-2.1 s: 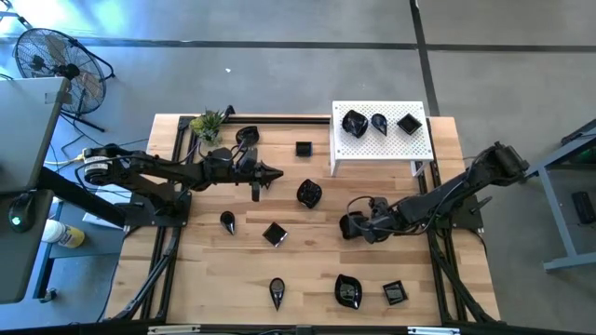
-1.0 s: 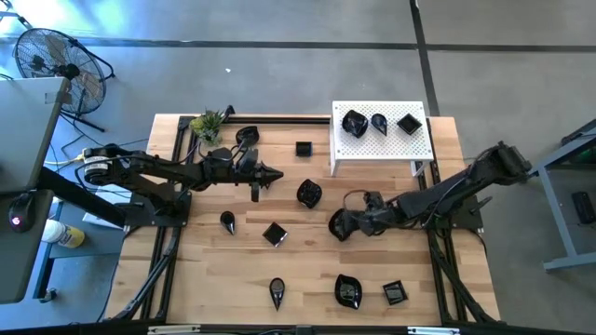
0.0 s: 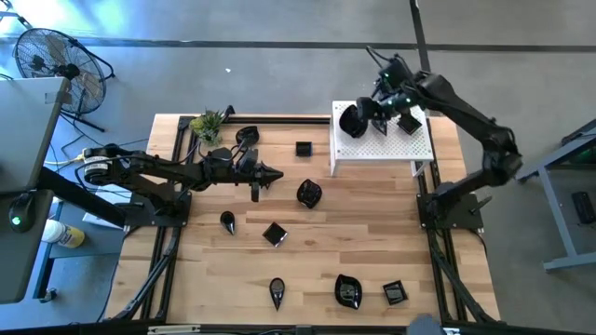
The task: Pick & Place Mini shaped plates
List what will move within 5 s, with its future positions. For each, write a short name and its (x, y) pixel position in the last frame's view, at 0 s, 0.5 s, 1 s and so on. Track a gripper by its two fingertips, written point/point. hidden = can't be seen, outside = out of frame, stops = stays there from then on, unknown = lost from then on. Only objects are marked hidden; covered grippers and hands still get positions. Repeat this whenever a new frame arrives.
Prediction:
robot's left gripper: (284, 174)/(284, 175) (284, 174)/(284, 175) (284, 174)/(284, 175) (284, 174)/(284, 175) (284, 174)/(284, 175) (284, 174)/(284, 175) (284, 174)/(284, 175) (283, 176)/(283, 177) (279, 169)/(279, 170) (268, 161)/(272, 164) (261, 166)/(268, 170)
robot's right gripper: (365, 119)/(365, 119) (368, 117)/(369, 117) (370, 117)/(370, 117) (367, 117)/(371, 116) (369, 115)/(369, 115) (370, 114)/(370, 114) (365, 113)/(365, 113) (352, 109)/(352, 109) (351, 148)/(351, 147) (352, 162)/(352, 162) (350, 170)/(350, 170)

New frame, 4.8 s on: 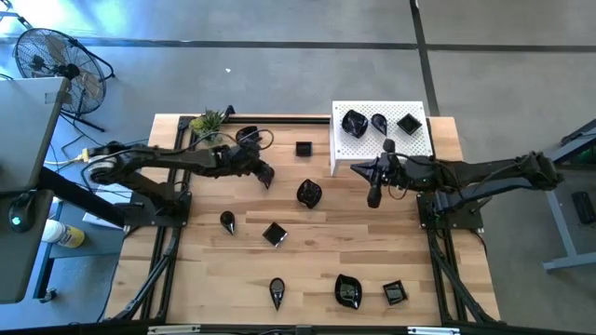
black teardrop-shaped plate: (266, 178) (267, 178) (267, 178) (279, 171) (291, 164) (298, 160) (299, 160) (300, 158) (301, 159) (311, 154) (336, 139)
robot's left gripper: (261, 161)/(268, 165) (262, 172)/(268, 176) (265, 172)/(266, 172) (291, 150)/(291, 150) (292, 150)/(292, 150) (294, 152)/(294, 152) (295, 152)/(295, 152) (296, 154)/(296, 154) (298, 160)/(300, 163) (290, 160)/(294, 169) (287, 171)/(287, 172)
robot's right gripper: (350, 167)/(350, 167) (350, 172)/(350, 172) (350, 172)/(350, 172) (331, 172)/(334, 168) (308, 174)/(312, 169) (299, 173)/(302, 167) (297, 169)/(300, 165) (302, 163)/(303, 162) (303, 160)/(304, 160) (308, 155)/(308, 155) (362, 119)/(362, 119)

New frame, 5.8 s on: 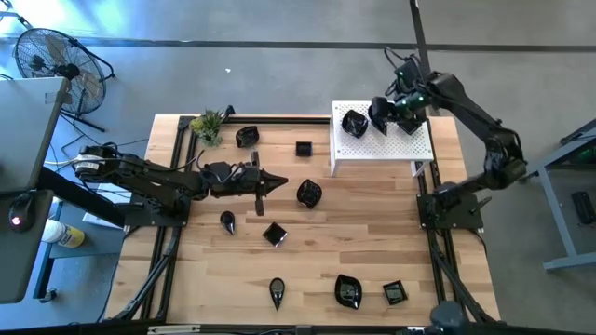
robot's right gripper: (381, 120)/(381, 120) (384, 126)/(384, 126) (384, 125)/(384, 125) (382, 124)/(386, 125) (389, 114)/(389, 114) (385, 120)/(385, 120) (372, 119)/(373, 119) (371, 121)/(371, 121) (371, 122)/(371, 122) (377, 115)/(377, 115) (367, 178)/(367, 178)

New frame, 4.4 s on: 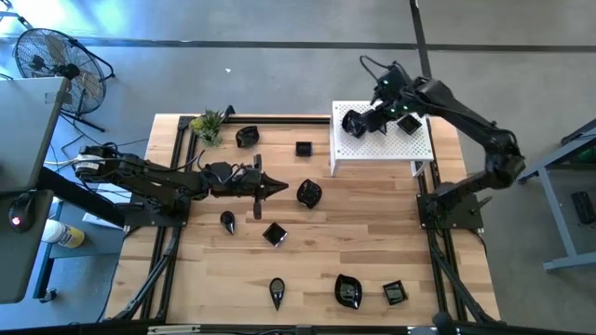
black square plate: (395, 292) (395, 292) (395, 292) (395, 292) (395, 292) (395, 292) (379, 286) (360, 174) (390, 142) (408, 122) (408, 122)
robot's right gripper: (376, 116)/(376, 116) (367, 156)/(367, 156) (379, 239)/(379, 237) (390, 270)/(390, 261) (393, 288)/(391, 280) (394, 286)/(394, 284) (382, 278)/(382, 278) (367, 177)/(367, 177) (408, 135)/(408, 135) (411, 127)/(411, 127) (412, 128)/(413, 129)

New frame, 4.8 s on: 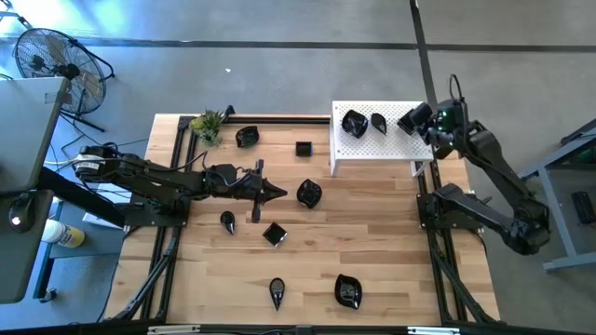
robot's left gripper: (288, 193)/(288, 193) (288, 193)/(288, 193) (287, 190)/(287, 190) (285, 187)/(285, 188) (280, 192)/(280, 193) (271, 207)/(272, 210) (248, 220)/(252, 227) (218, 222)/(224, 226) (213, 217)/(220, 221) (220, 214)/(225, 218) (223, 215)/(225, 217)
robot's right gripper: (414, 127)/(414, 127) (411, 126)/(413, 129) (397, 130)/(397, 130) (373, 149)/(373, 149) (361, 176)/(361, 176) (361, 179)/(361, 179) stops

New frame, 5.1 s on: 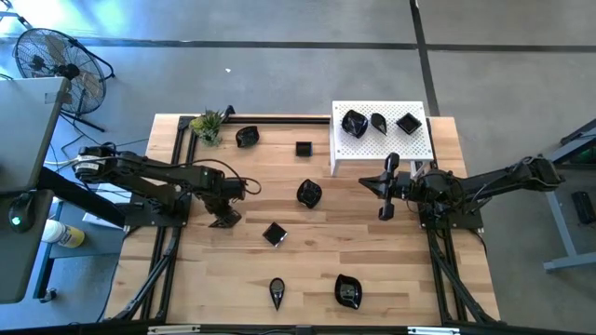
black teardrop-shaped plate: (223, 221) (225, 222) (238, 220) (273, 216) (306, 220) (315, 225) (315, 227) stops
robot's left gripper: (223, 215)/(225, 217) (227, 217)/(228, 218) (233, 216)/(233, 216) (276, 207)/(276, 207) (305, 217)/(305, 217) (313, 223)/(314, 223) (312, 225)/(312, 225) (308, 228)/(313, 228) (312, 216)/(318, 219) (312, 218)/(312, 218) (290, 179)/(290, 179)

